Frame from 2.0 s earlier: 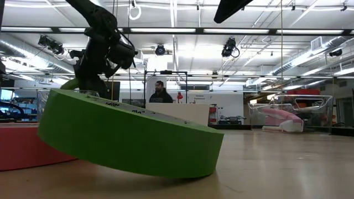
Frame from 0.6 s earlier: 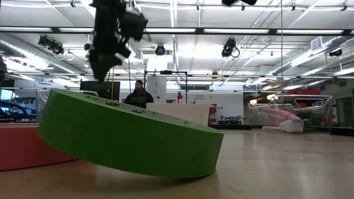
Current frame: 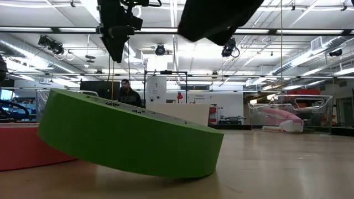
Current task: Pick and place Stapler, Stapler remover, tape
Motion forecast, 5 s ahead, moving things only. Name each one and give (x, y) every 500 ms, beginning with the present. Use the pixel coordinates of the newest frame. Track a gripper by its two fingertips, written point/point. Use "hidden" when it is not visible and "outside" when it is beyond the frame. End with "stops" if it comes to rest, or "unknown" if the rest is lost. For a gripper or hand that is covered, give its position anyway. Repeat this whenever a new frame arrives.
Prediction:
green tape roll: (131, 134) (131, 134) (131, 134) (147, 137) (185, 88) (193, 60) (202, 33) (205, 19) (205, 15) (201, 11) (196, 7)
pink tape roll: (29, 146) (29, 146) (29, 146) (30, 146) (36, 149) stops
robot's left gripper: (116, 60)/(120, 62) (116, 60)/(120, 62) (117, 60)/(120, 62) (117, 60)/(121, 62) (120, 60)/(124, 61) (141, 57)/(146, 52) (174, 14)/outside (177, 10)/outside (177, 10)/outside (178, 10)/outside (183, 2)/outside
robot's right gripper: outside/(192, 27) (133, 94)/(137, 114) (121, 97)/(131, 117) (144, 157)/(150, 157) (176, 99)/(177, 100) (190, 22)/(191, 23) (194, 24)/(196, 24) (192, 22)/(193, 22) (189, 12)/(191, 13) (189, 6)/(191, 8) (182, 2)/(184, 4)

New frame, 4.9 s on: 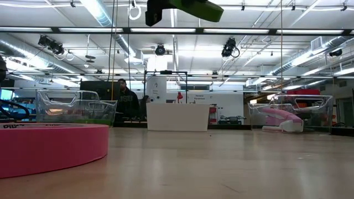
green tape roll: (196, 7) (186, 16) (134, 60) (99, 67) (86, 79) (78, 92) (79, 101) (86, 107) (73, 119) stops
robot's left gripper: (183, 3)/outside (176, 18)/(179, 9) (129, 49)/(133, 47) (95, 51)/(99, 54) (78, 73)/(80, 78) (78, 82)/(81, 87) (79, 90)/(80, 96) (78, 89)/(82, 99) (94, 64)/(100, 71) (92, 62)/(94, 55) (61, 30)/outside
robot's right gripper: (183, 3)/(185, 5) (182, 4)/(187, 8) (207, 10)/(210, 13) (211, 14)/(213, 17) (209, 14)/(210, 17) (205, 10)/(207, 13) stops

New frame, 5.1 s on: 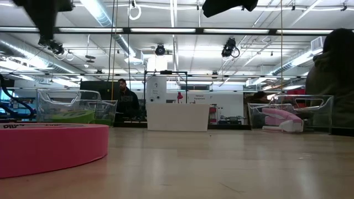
pink tape roll: (36, 149) (36, 149) (36, 149) (36, 149) (28, 151) (42, 116) (72, 66) (88, 39) (85, 54) (82, 80) (76, 104)
robot's left gripper: (50, 38)/(22, 6) (38, 102)/(30, 103) (34, 114)/(30, 118) (37, 142)/(22, 158) (33, 151)/(26, 157) (56, 112)/(53, 116) (76, 54)/(77, 55) (76, 38)/(80, 39) (72, 47)/(77, 48) (71, 80)/(76, 81) (64, 90)/(73, 91)
robot's right gripper: (205, 11)/(206, 15) (202, 5)/(203, 10) (201, 4)/(202, 8) (199, 1)/(201, 6) stops

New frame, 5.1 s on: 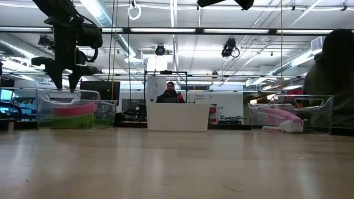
robot's left gripper: (63, 89)/(74, 91) (75, 88)/(85, 87) (61, 63)/(68, 55) (35, 45)/(32, 24) outside outside outside outside outside outside outside

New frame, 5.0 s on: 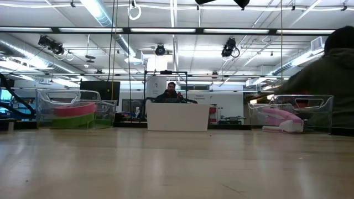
pink staple remover: hidden hidden hidden hidden hidden (63, 67) (121, 64) (152, 74) (172, 87) (174, 90) hidden
robot's left gripper: outside outside outside outside outside (22, 98)/(17, 99) (118, 70)/(118, 71) (159, 69)/(160, 69) (172, 87)/(173, 87) (174, 84)/(177, 83) (175, 86)/(178, 84)
robot's right gripper: outside/(197, 2) outside/(197, 1) outside outside outside outside outside outside outside/(191, 1) (188, 6)/(189, 10) (189, 8)/(190, 12)

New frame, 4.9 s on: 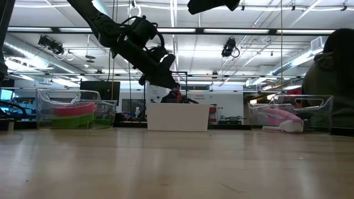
white staple remover: hidden hidden hidden hidden hidden hidden hidden hidden (88, 101) (114, 89) (146, 74)
robot's left gripper: (174, 85)/(177, 83) (139, 90)/(139, 85) outside outside outside outside outside outside (71, 117)/(66, 119) (138, 87)/(137, 88) (164, 70)/(164, 70)
robot's right gripper: (189, 8)/(190, 12) (193, 13)/(194, 16) (193, 12)/(194, 16) (193, 11)/(194, 16) (192, 11)/(194, 15) (191, 16)/(193, 20) (191, 15)/(192, 19) (191, 15)/(192, 19) (191, 15)/(192, 19) (191, 15)/(192, 19) (189, 15)/(189, 18)

